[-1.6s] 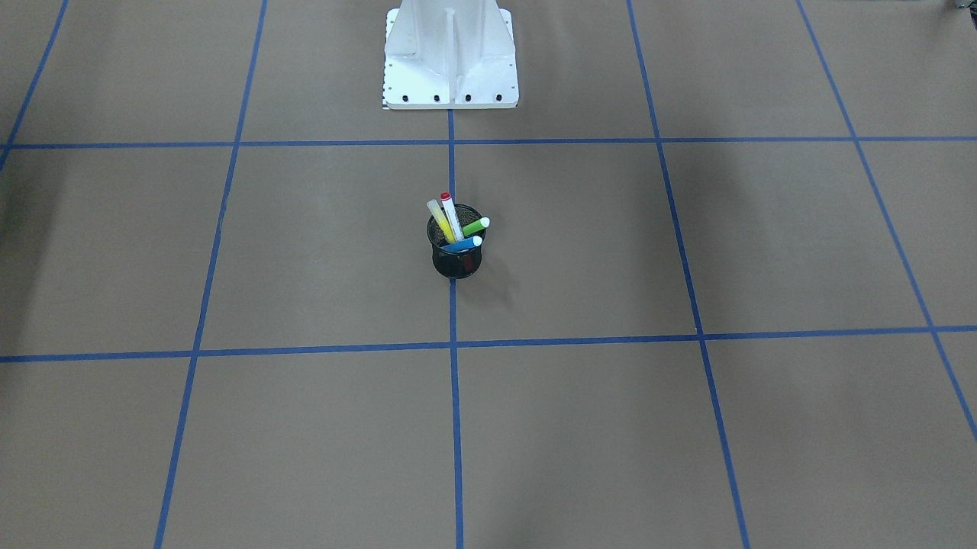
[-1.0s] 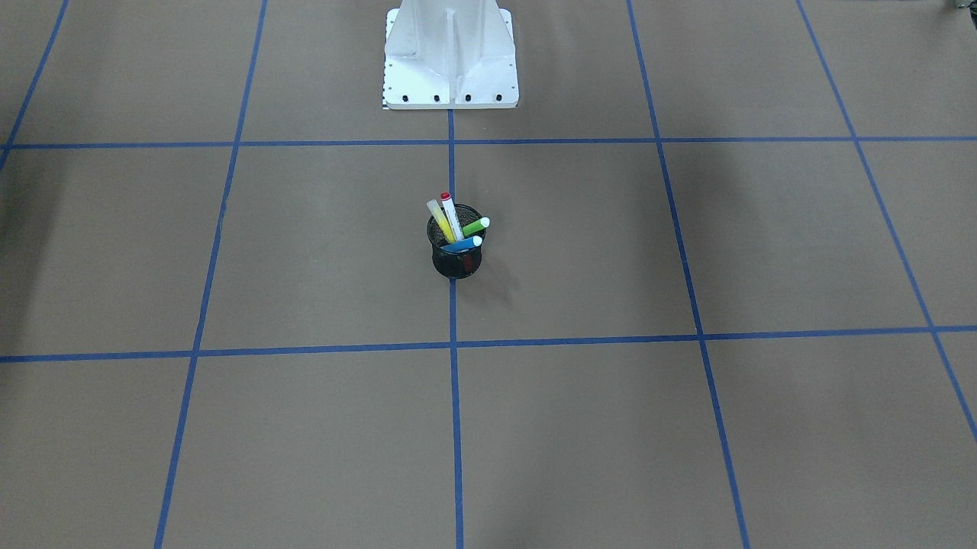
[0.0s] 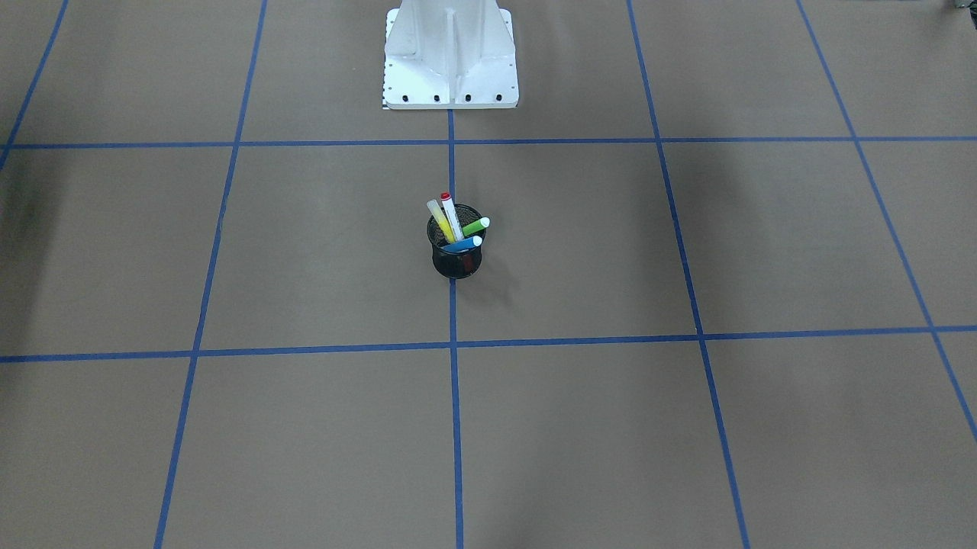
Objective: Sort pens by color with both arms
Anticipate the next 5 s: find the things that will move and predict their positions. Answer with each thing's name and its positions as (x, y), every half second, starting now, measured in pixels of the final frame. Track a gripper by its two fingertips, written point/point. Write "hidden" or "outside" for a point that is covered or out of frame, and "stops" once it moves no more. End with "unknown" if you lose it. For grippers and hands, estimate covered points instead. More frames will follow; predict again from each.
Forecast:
robot's right gripper: outside outside (113, 313)/(36, 345) (266, 284)/(197, 322) (416, 239)/(357, 274) (478, 220)/(421, 249) (491, 238)/(439, 271) (492, 237)/(449, 280) (486, 228)/(447, 272) (482, 230)/(446, 273) (479, 236)/(449, 272)

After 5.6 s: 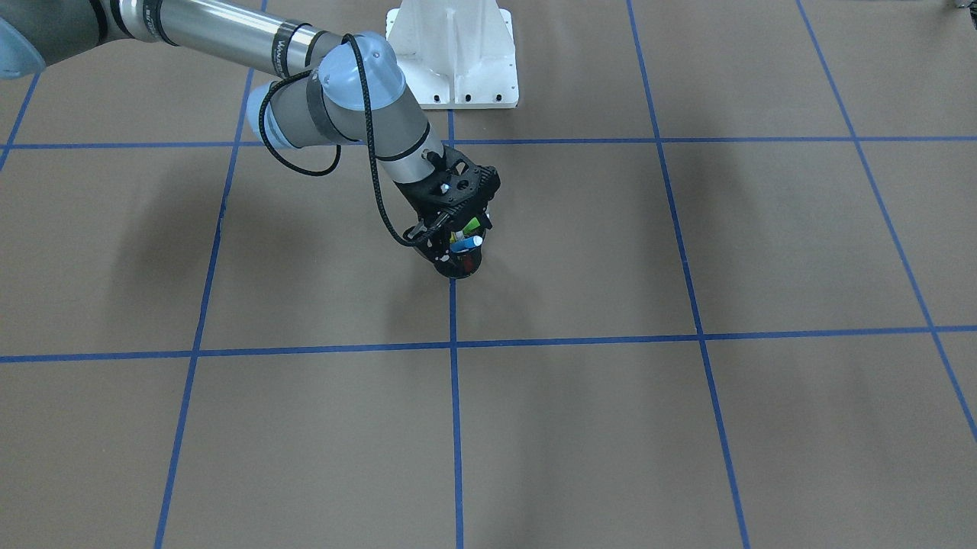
robot's right gripper: (486, 228)/(457, 263) (487, 229)/(459, 262) (485, 234)/(462, 260) (483, 237)/(464, 259) (485, 236)/(467, 256) (489, 234)/(471, 254) (488, 238)/(473, 256) (487, 241)/(475, 255) (485, 244)/(478, 252) (489, 240)/(482, 248) (480, 239)/(472, 248)

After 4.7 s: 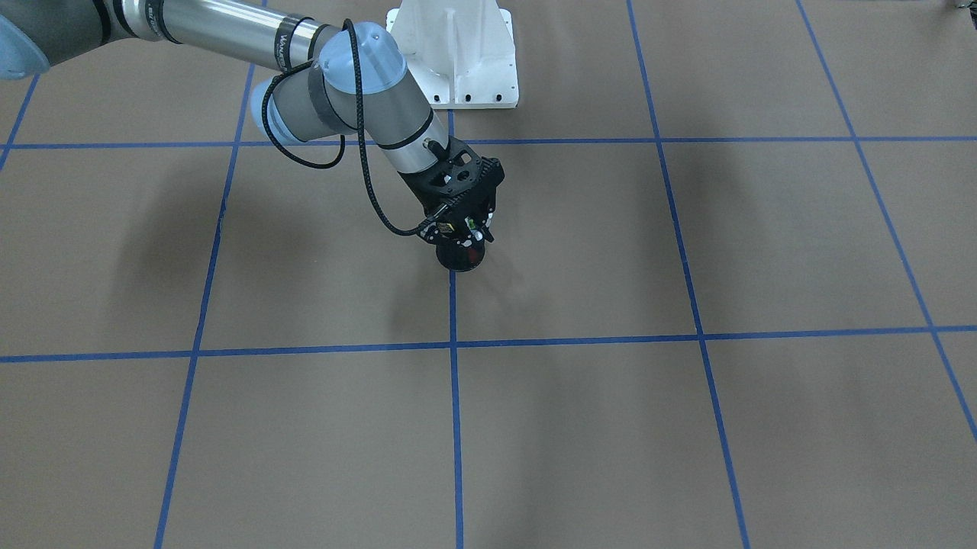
blue pen: (463, 235) (457, 228) (432, 228) (403, 242) (386, 269) (369, 295) stops
robot's left gripper: outside outside outside outside outside (835, 228)/(778, 230) (703, 220)/(645, 227) (629, 213)/(570, 221) (571, 202)/(514, 212) (535, 176)/(480, 194) (517, 162)/(468, 191)
robot's right gripper: (488, 241)/(480, 249) (477, 235)/(469, 244) (456, 245)/(446, 253) (417, 290)/(405, 295) (381, 322)/(369, 325) (373, 329)/(361, 331) (378, 319)/(367, 321) (383, 318)/(365, 320) (379, 335)/(320, 345) (343, 350)/(276, 368) (342, 349)/(274, 368)

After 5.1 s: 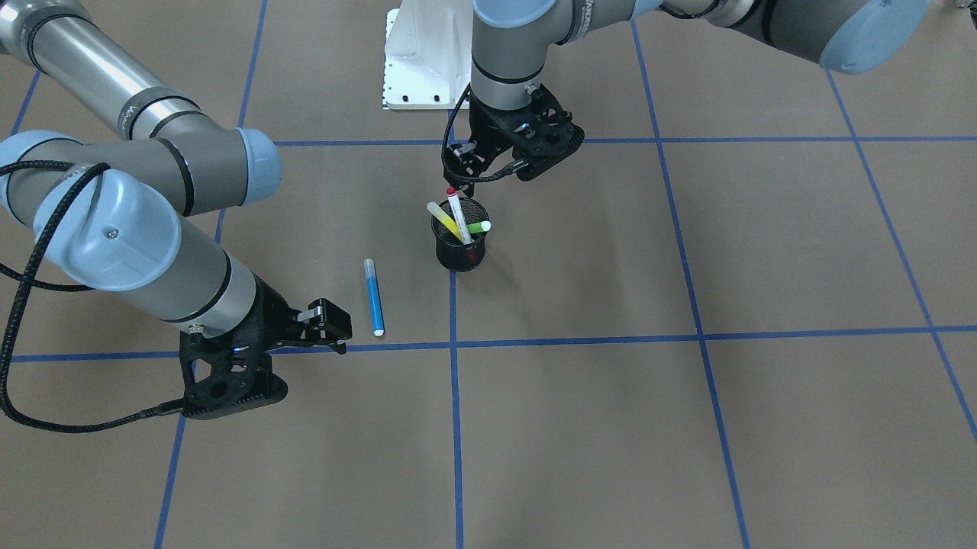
robot's left gripper: (516, 165)/(468, 195) (505, 191)/(452, 212) (501, 192)/(447, 203) (481, 187)/(430, 203) (478, 187)/(433, 202) (473, 191)/(437, 203) (476, 194)/(441, 205) (472, 196)/(446, 204) (469, 198)/(451, 204) stops

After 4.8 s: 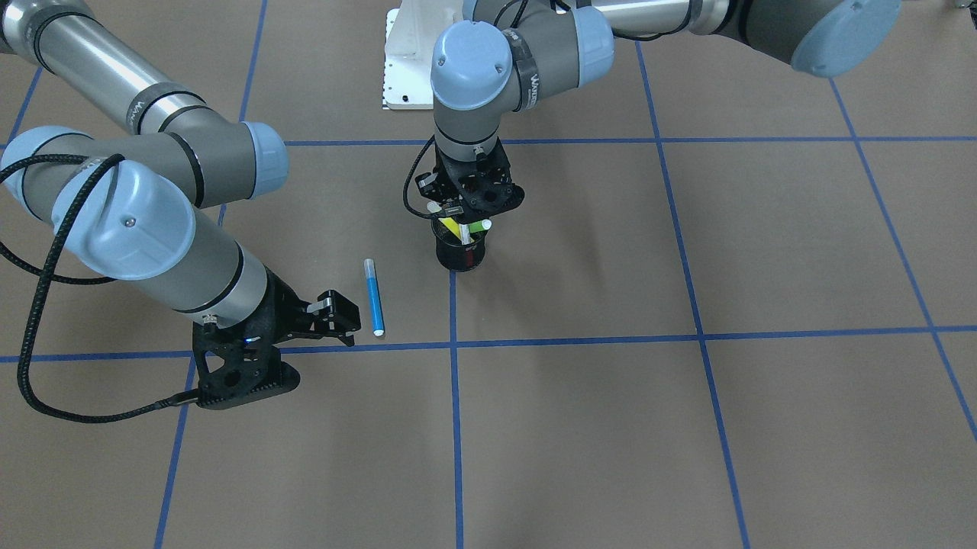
white marker with red cap: (463, 224) (461, 215) (459, 206) (457, 196) (452, 229) (421, 304) (413, 322) (405, 311) (396, 293) (390, 279) (395, 279)
robot's left gripper: (468, 201)/(454, 205) (466, 201)/(456, 204) (458, 186)/(448, 188) (459, 165)/(448, 168) (457, 199)/(445, 201) (426, 279)/(414, 281) (418, 299)/(406, 301) (424, 298)/(413, 300) (424, 292)/(400, 296) (435, 288)/(394, 292) (563, 261)/(520, 260)
robot's right gripper: (350, 341)/(284, 361) (351, 341)/(284, 361) (350, 341)/(284, 361) (351, 340)/(285, 360) (352, 337)/(285, 358) (324, 327)/(258, 348) (309, 324)/(243, 346) (310, 323)/(244, 346) (313, 324)/(247, 346) (331, 328)/(264, 349) (405, 327)/(337, 342)

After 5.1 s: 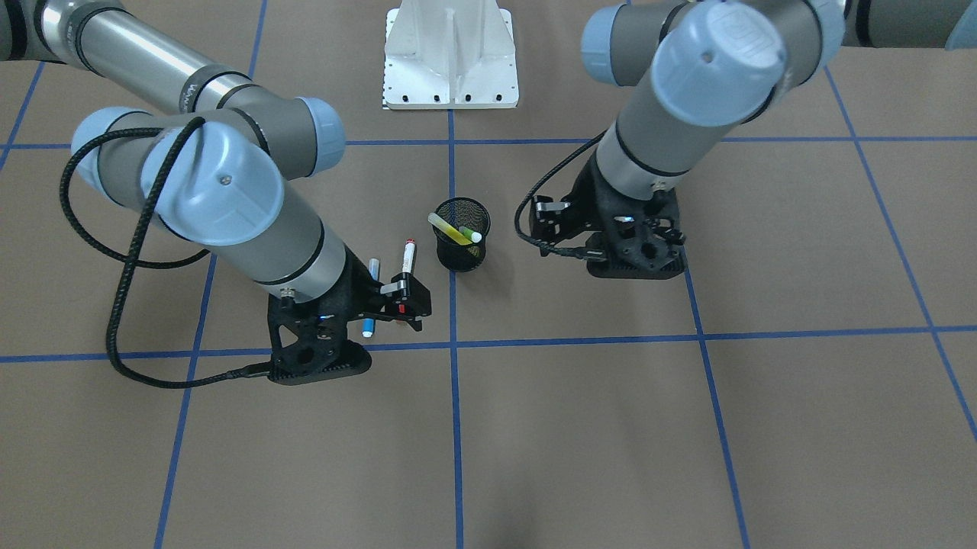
robot's left gripper: (585, 254)/(542, 253) (672, 230)/(630, 225) (702, 222)/(660, 217) (705, 223)/(663, 217) stops
robot's right gripper: (416, 325)/(348, 339) (486, 298)/(420, 315) (516, 264)/(456, 297) (528, 242)/(476, 281) (517, 223)/(473, 258) (510, 225)/(472, 256) (507, 229)/(466, 257) (504, 233)/(468, 257) (498, 239)/(476, 253) (495, 241)/(479, 250) (490, 242)/(477, 250)

